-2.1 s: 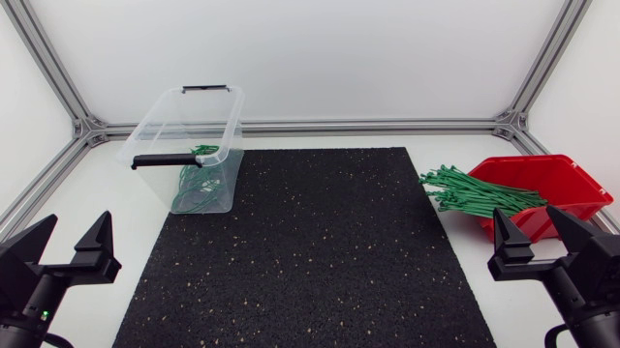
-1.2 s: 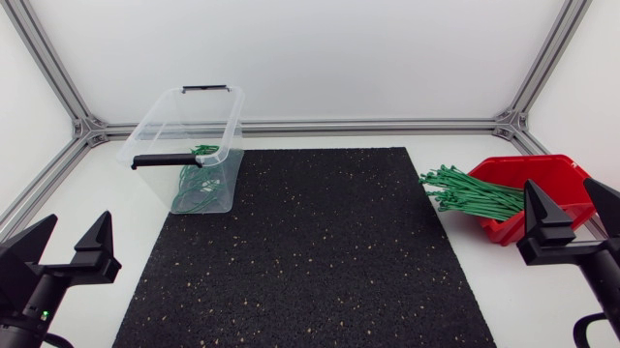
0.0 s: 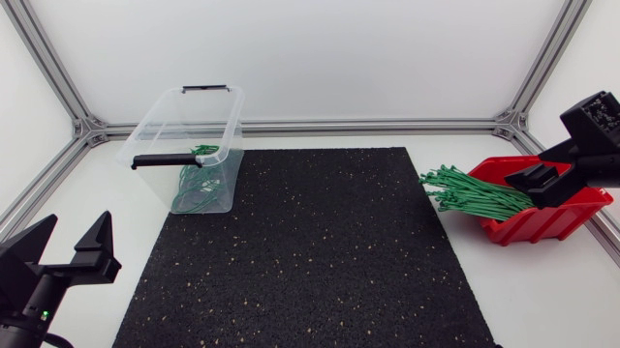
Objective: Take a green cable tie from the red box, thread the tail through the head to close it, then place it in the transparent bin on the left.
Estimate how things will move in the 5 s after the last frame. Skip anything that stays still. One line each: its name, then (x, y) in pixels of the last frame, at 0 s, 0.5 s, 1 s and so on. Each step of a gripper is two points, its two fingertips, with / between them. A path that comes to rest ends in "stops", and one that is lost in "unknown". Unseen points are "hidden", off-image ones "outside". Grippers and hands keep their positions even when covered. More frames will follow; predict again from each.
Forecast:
green cable tie: (494, 208) (494, 208) (494, 208) (495, 210) (502, 215) (513, 216) (513, 215) hidden hidden (549, 129) (536, 97)
robot's right gripper: (499, 182)/(537, 157) (488, 233)/(506, 197) (477, 231)/(483, 212) (468, 227)/(473, 213) (473, 220)/(476, 208) (474, 223)/(475, 217) (476, 223)/(476, 221) (479, 222)/(479, 222) (499, 156)/(499, 156) (531, 76)/(531, 76) (558, 8)/(558, 8)

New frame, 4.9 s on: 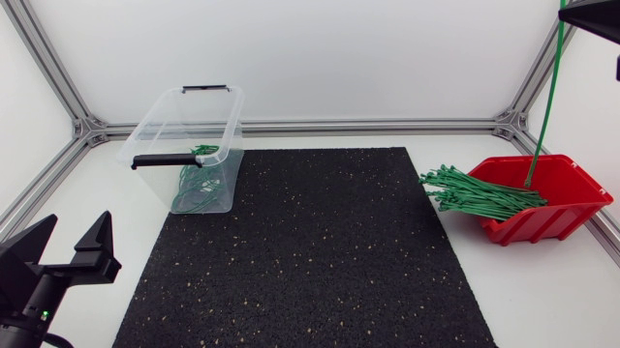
green cable tie: (552, 90) (469, 126) (373, 160) (277, 193) (265, 228) (312, 261) stops
robot's right gripper: (558, 10)/(558, 10) (482, 40)/(482, 40) (372, 74)/(372, 74) (279, 116)/(279, 116) (274, 154)/(274, 154) (343, 163)/(348, 164) (344, 194)/(360, 182) (322, 247)/(325, 214) (323, 288)/(312, 253) (303, 306)/(291, 277) (290, 300)/(281, 280)

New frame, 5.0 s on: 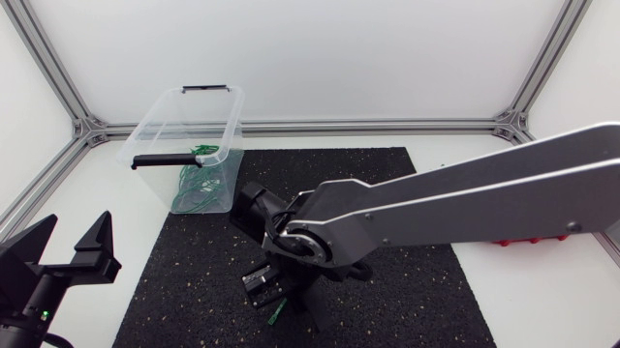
green cable tie: (311, 259) (310, 258) (310, 258) (307, 255) (307, 255) hidden hidden hidden hidden (314, 246) (314, 233)
robot's left gripper: (58, 216)/(115, 213) (58, 216)/(115, 213) (58, 216)/(115, 213) (58, 216)/(115, 213) (58, 216)/(115, 213) (58, 216)/(115, 213) (59, 216)/(116, 213) (59, 216)/(117, 213) (59, 216)/(116, 213) (61, 216)/(118, 214) (122, 222)/(164, 239)
robot's right gripper: (290, 300)/(281, 280) (287, 295)/(279, 277) (287, 298)/(281, 286) (275, 290)/(271, 283) (281, 296)/(273, 281) (270, 306)/(258, 285) (265, 310)/(256, 294) (264, 309)/(262, 304) (259, 300)/(259, 299) (256, 270)/(256, 270) (256, 246)/(256, 246)

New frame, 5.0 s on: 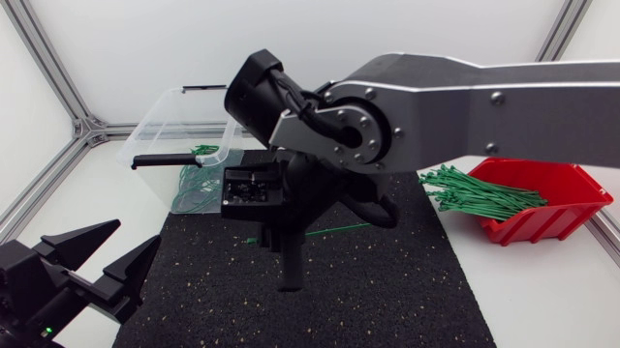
green cable tie: (314, 233) (326, 234) (319, 248) (308, 252) (299, 256) (300, 261) (300, 261) (299, 258) (294, 258) (294, 258) (293, 246)
robot's left gripper: (122, 222)/(164, 239) (141, 212)/(174, 244) (161, 219)/(191, 260) (216, 258)/(227, 305) (221, 261)/(227, 300) (216, 255)/(222, 290) (218, 258)/(221, 284) (220, 257)/(224, 282) (224, 259)/(227, 283) (226, 268)/(228, 278) (224, 267)/(224, 268)
robot's right gripper: (256, 246)/(256, 246) (264, 245)/(264, 245) (248, 258)/(248, 258) (237, 265)/(237, 265) (236, 272)/(236, 272) (237, 280)/(237, 280) (236, 279)/(236, 279) (236, 274)/(236, 274) (229, 273)/(229, 273) (228, 274)/(228, 274) (229, 280)/(230, 264)

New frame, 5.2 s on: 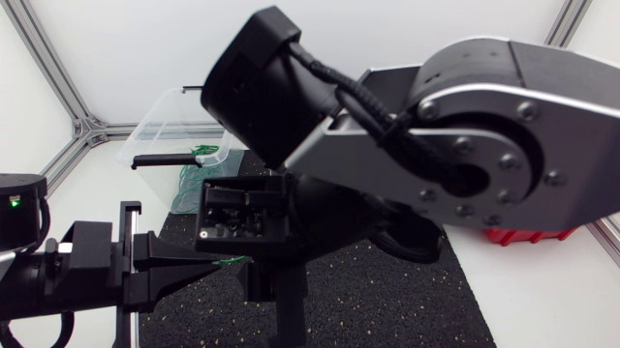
green cable tie: (293, 240) (288, 248) (288, 263) (289, 260) (291, 260) (296, 256) (301, 251) hidden hidden (305, 182) (307, 179)
robot's left gripper: (221, 265)/(221, 267) (219, 270)/(219, 272) (219, 272)/(219, 274) (219, 276)/(219, 278) (219, 276)/(219, 277) (221, 277)/(221, 278) (231, 262)/(231, 269) (229, 211)/(234, 231) (229, 186)/(238, 187) (223, 167)/(233, 160) (227, 169)/(236, 161)
robot's right gripper: (237, 280)/(238, 250) (246, 282)/(246, 253) (246, 274)/(246, 270) (250, 282)/(250, 268) (248, 282)/(248, 256) (250, 279)/(250, 263) (261, 258)/(261, 257) (283, 225)/(283, 225) (285, 192)/(285, 192) (276, 179)/(276, 179) (265, 175)/(265, 175)

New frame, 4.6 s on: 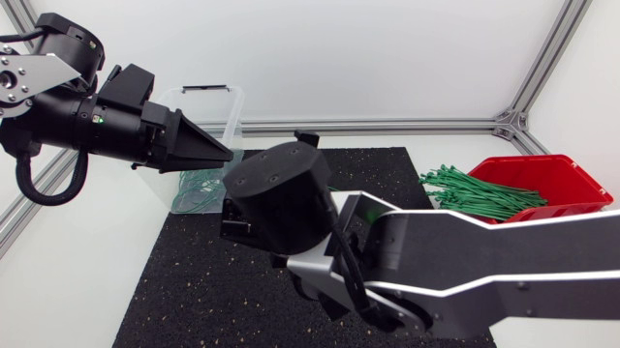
green cable tie: (305, 182) (307, 179) (306, 178) (308, 176) (309, 176) (307, 182) (304, 198) (302, 214) (297, 237) (293, 246) (292, 252)
robot's left gripper: (224, 167)/(234, 160) (228, 169)/(236, 161) (232, 171)/(240, 164) (235, 174)/(242, 168) (238, 173)/(240, 171) (237, 177)/(237, 176) (217, 175)/(217, 175) (213, 187)/(213, 187) (217, 209)/(217, 210) (219, 219)/(219, 220) (221, 220)/(221, 221)
robot's right gripper: (273, 176)/(273, 176) (264, 174)/(264, 174) (262, 173)/(262, 173) (264, 169)/(264, 169) (266, 169)/(266, 169) (264, 173)/(264, 168) (271, 191)/(273, 160) (255, 221)/(260, 185) (247, 240)/(252, 207) (250, 237)/(252, 220) (250, 240)/(251, 233)

